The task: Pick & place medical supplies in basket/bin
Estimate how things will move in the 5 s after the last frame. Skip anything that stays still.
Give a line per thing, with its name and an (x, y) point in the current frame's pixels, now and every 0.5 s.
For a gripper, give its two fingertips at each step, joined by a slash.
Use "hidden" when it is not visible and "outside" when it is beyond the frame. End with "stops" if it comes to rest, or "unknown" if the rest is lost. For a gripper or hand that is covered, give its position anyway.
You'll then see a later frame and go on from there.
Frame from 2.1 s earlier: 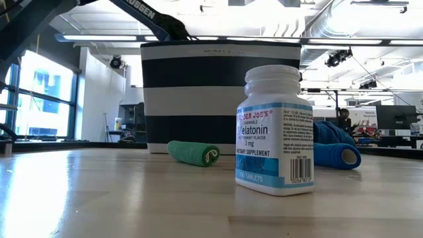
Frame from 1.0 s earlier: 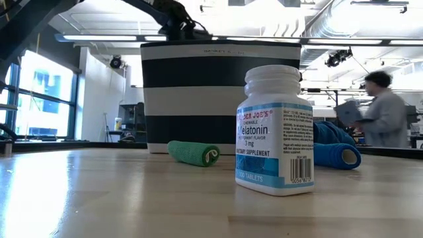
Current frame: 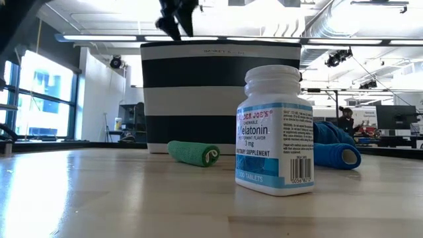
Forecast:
green bandage roll: (193, 153) (193, 153) (193, 153) (193, 153) (193, 153) (193, 153) (195, 153) (190, 106) (200, 7) hidden hidden
robot's left gripper: (181, 47)/(192, 39) (160, 0)/outside outside outside outside outside (101, 3)/outside (102, 5)/outside (105, 5)/outside (111, 4)/outside (111, 5)/outside
robot's right gripper: outside outside outside (180, 34)/(194, 49) (180, 121)/(198, 127) (180, 154)/(201, 157) (187, 157)/(198, 158) (177, 105)/(186, 112) (194, 6)/(200, 14) (205, 58)/(209, 63) (179, 86)/(185, 92)

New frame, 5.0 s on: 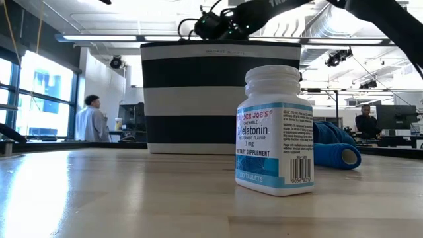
blue bandage roll: (334, 155) (334, 155) (334, 155) (334, 155) (334, 155) (334, 155) (334, 155) (334, 155) (332, 151) (302, 118) (247, 61)
robot's left gripper: (111, 5)/outside (112, 7)/outside (112, 7)/outside (112, 7)/outside (113, 6)/outside (117, 2)/outside outside (137, 2)/outside (142, 4)/outside (141, 2)/outside outside
robot's right gripper: (179, 86)/(185, 92) (179, 92)/(189, 100) (183, 73)/(196, 87) (217, 31)/(230, 46) (269, 7)/(286, 26) (288, 28)/(308, 40) (310, 105)/(337, 115) (308, 142)/(334, 152) (311, 162)/(331, 169) (264, 112)/(275, 121) outside/(199, 1)

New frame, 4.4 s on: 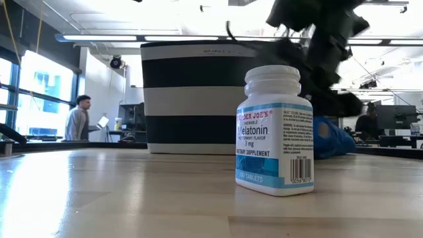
blue bandage roll: (313, 130) (258, 73) (204, 16) hidden hidden hidden hidden hidden hidden hidden hidden
robot's left gripper: (141, 3)/outside outside outside outside outside outside outside outside outside (98, 3)/outside (69, 19)/outside
robot's right gripper: (285, 134)/(297, 141) (195, 0)/(201, 13) (198, 8)/(203, 17) (181, 59)/(186, 66) (181, 76)/(186, 83) (185, 84)/(191, 90) (182, 81)/(189, 88) (177, 76)/(190, 90) (181, 62)/(193, 77) (202, 25)/(212, 40) (205, 1)/(219, 22)

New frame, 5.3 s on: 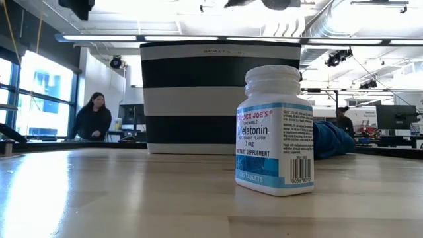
plastic-wrapped beige bandage: hidden hidden hidden hidden hidden hidden (80, 40) (163, 28) hidden hidden hidden
robot's left gripper: (84, 24)/outside (48, 22)/outside outside outside outside outside (150, 25)/(174, 1) outside (190, 60)/(199, 52) (183, 81)/(193, 74) (179, 82)/(191, 75)
robot's right gripper: outside/(223, 7) outside outside outside outside outside outside outside outside/(257, 6) outside/(256, 12) outside/(256, 11)

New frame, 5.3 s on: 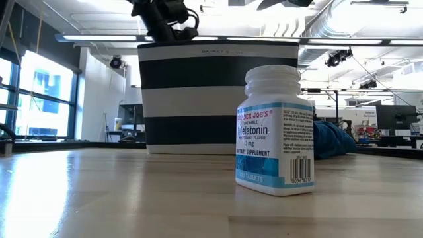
white melatonin bottle: (274, 132) (274, 132) (274, 132) (274, 132) (274, 132) (274, 132) (274, 132) (274, 132) (277, 131) (281, 129) (273, 108)
robot's left gripper: (176, 84)/(194, 72) (189, 44)/(203, 30) (188, 20)/(198, 8) (183, 2)/outside outside outside outside outside stops
robot's right gripper: outside/(256, 10) (267, 14)/(282, 27) outside/(291, 11) outside outside/(276, 6) (259, 45)/(274, 75) (239, 69)/(266, 100) (252, 80)/(277, 111) (260, 82)/(281, 109) (262, 85)/(279, 106) (271, 67)/(282, 91)

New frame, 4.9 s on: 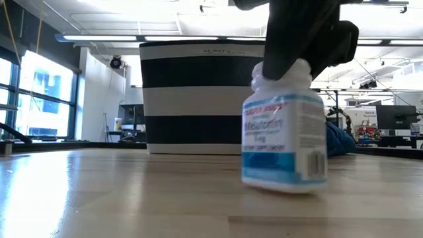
white melatonin bottle: (284, 128) (229, 28) (203, 3) (206, 41) hidden hidden hidden hidden hidden hidden hidden
robot's right gripper: (273, 81)/(284, 101) outside/(242, 19) outside (203, 28)/(210, 38) (190, 70)/(198, 80) (185, 90)/(194, 99) (188, 96)/(199, 105) (187, 78)/(201, 91) (212, 27)/(223, 44) outside/(247, 20) outside

